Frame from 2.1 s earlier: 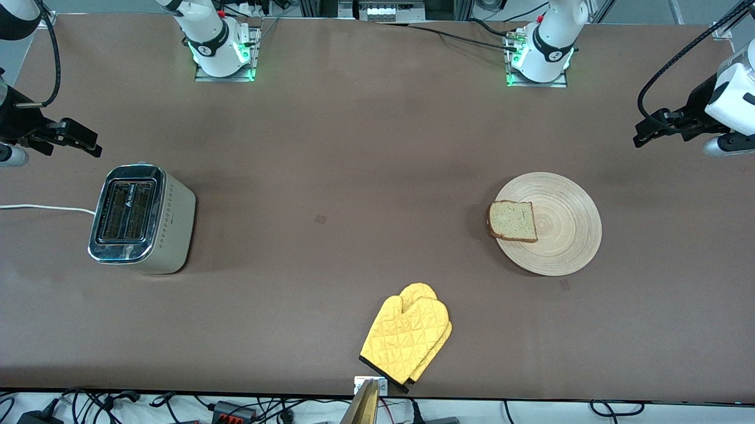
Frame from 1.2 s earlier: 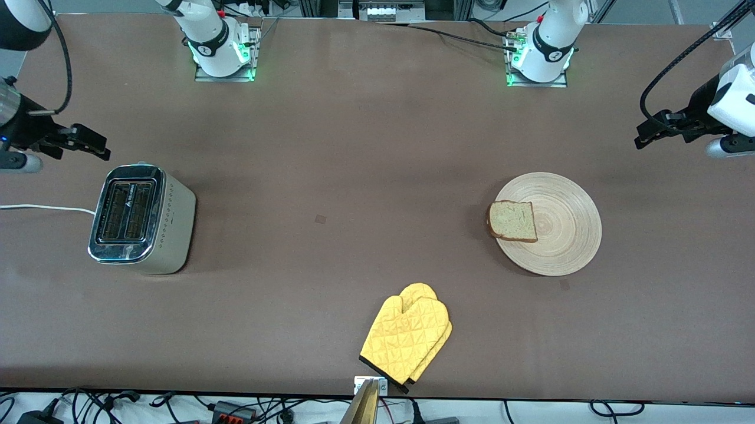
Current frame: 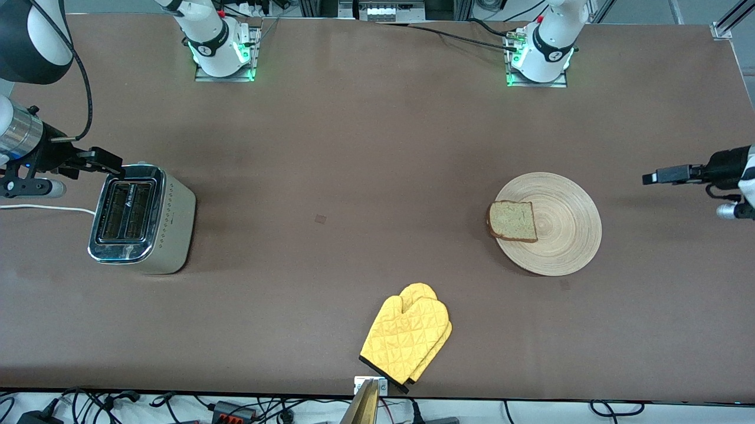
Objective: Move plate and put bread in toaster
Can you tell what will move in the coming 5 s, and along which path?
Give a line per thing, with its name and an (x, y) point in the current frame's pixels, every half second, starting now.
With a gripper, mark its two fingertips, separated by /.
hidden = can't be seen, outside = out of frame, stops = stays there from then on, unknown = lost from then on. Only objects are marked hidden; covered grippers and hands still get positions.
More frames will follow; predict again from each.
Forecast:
round wooden plate: (547, 224) (547, 224) (547, 224) (547, 224) (547, 224) (547, 224) (547, 224) (540, 223) (518, 220) (470, 213) (421, 208)
slice of bread: (512, 220) (512, 220) (512, 220) (512, 220) (512, 220) (512, 220) (512, 220) (502, 218) (480, 213) (433, 202) (385, 195)
robot's left gripper: (644, 180)/(670, 181) (617, 195)/(633, 197) (610, 201)/(624, 201) (597, 202)/(610, 203) (586, 203)/(597, 204) (580, 205)/(591, 206) (576, 205)/(584, 207) (574, 201)/(575, 202) (564, 201)/(565, 202) (528, 201)/(528, 201) (464, 192)/(464, 192)
robot's right gripper: (79, 175)/(121, 175) (80, 176)/(122, 176) (103, 183)/(144, 180) (114, 187)/(155, 183) (125, 188)/(164, 183) (127, 188)/(167, 183) (130, 188)/(169, 183) (141, 188)/(180, 182) (159, 188)/(198, 180) stops

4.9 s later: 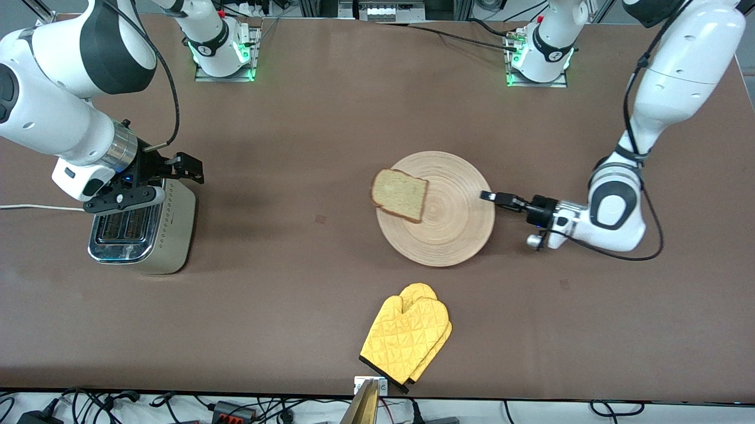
round wooden plate: (435, 208) (384, 208) (358, 209) (347, 207) stops
slice of bread: (400, 194) (349, 196) (324, 197) (314, 195) (311, 196) (313, 196) (313, 196) (313, 196) (314, 196) stops
robot's left gripper: (481, 195)/(482, 195) (426, 195)/(427, 196) (401, 195)/(402, 196) (389, 193)/(390, 194) (385, 194)/(387, 194) (386, 194)/(392, 198) (418, 212)/(427, 219) (486, 216)/(497, 225) (549, 205)/(568, 221) (576, 198)/(605, 220) (627, 205)/(664, 226)
robot's right gripper: (161, 188)/(199, 180) (161, 188)/(199, 180) (163, 190)/(201, 182) (177, 195)/(213, 188) (191, 197)/(225, 190) (206, 198)/(238, 193) (237, 201)/(265, 201) (266, 196)/(290, 201) (285, 192)/(309, 196) (285, 188)/(306, 193) (291, 188)/(301, 190)

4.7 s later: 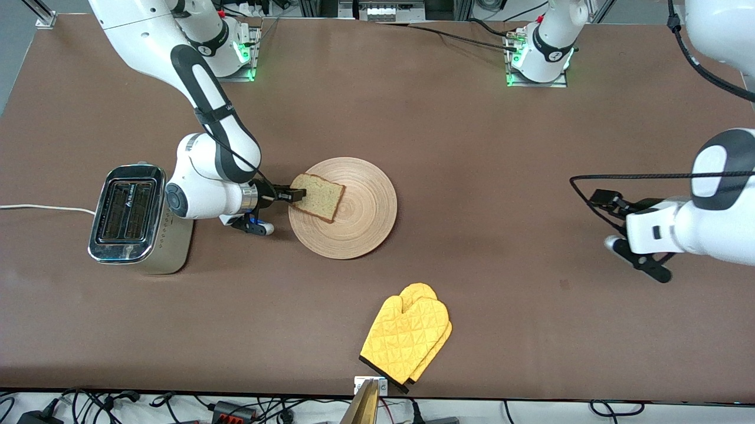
slice of bread: (317, 197) (320, 198) (322, 199) (322, 199) (324, 200) (324, 200) (327, 200) (325, 202) (291, 206) (201, 206) (141, 200)
robot's left gripper: (589, 201)/(620, 223) (639, 204)/(679, 225) (649, 183)/(696, 190) (638, 165)/(685, 169) (636, 164)/(683, 168) (627, 165)/(672, 169) (629, 166)/(673, 168) (629, 165)/(673, 168) (629, 165)/(674, 168) (630, 159)/(675, 162) (635, 159)/(680, 161)
robot's right gripper: (288, 188)/(304, 192) (292, 188)/(300, 190) (293, 188)/(299, 190) (293, 188)/(300, 190) (294, 190)/(302, 191) (293, 190)/(301, 191) (296, 194)/(304, 194) (304, 192)/(305, 192) (264, 194)/(265, 194) (175, 195)/(176, 195) (87, 181)/(89, 181)

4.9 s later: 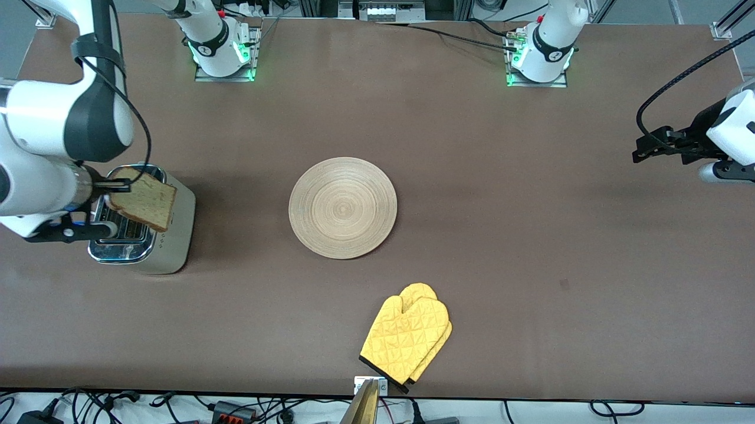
slice of bread: (143, 200) (135, 200) (127, 200) (119, 200) (120, 205) (120, 206) (121, 206) (125, 206) stops
robot's right gripper: (109, 186)/(111, 186) (63, 178)/(65, 178) (82, 187)/(85, 187) (85, 192)/(88, 192) (87, 208)/(89, 208) (88, 209)/(90, 209) (97, 206)/(101, 206) (93, 201)/(129, 205) (83, 206)/(131, 211) (80, 203)/(127, 210) (79, 194)/(124, 201)

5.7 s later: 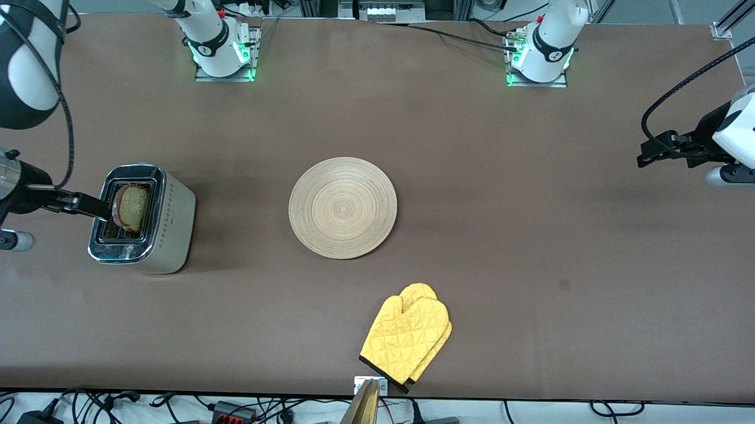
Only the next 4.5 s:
robot's right gripper: (62, 207)/(107, 215) (28, 205)/(73, 212) (26, 192)/(73, 197) (55, 157)/(98, 161) (52, 151)/(96, 154) (53, 155)/(97, 157) (51, 156)/(95, 157) (47, 156)/(92, 158) (43, 156)/(88, 158) (40, 155)/(84, 158)

